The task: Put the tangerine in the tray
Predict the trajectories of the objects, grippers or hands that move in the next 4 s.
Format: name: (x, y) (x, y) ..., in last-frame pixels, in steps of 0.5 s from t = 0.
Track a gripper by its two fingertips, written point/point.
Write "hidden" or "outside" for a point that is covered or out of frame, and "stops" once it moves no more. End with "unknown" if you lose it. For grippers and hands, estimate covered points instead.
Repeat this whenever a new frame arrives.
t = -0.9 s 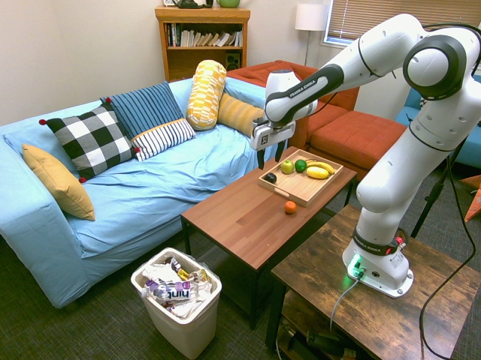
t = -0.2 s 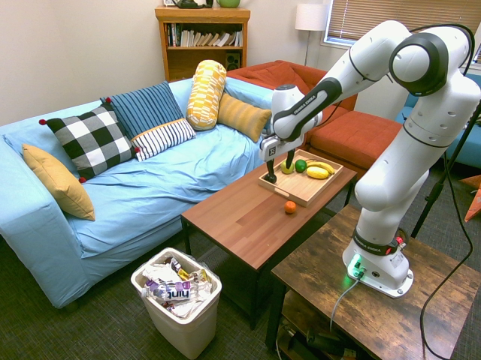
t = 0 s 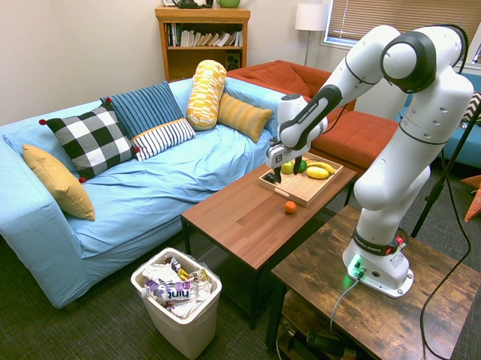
orange tangerine: (290, 207) (290, 207) (290, 207) (290, 203) (289, 199) (289, 194) (296, 174) (298, 180) (298, 184)
robot gripper: (280, 183)/(295, 174) (284, 195)/(300, 187) (285, 209)/(301, 200) (285, 206)/(298, 198) (285, 203)/(296, 197) (285, 199)/(294, 193) (292, 178)/(301, 173) (294, 183)/(304, 180) (294, 188)/(304, 184)

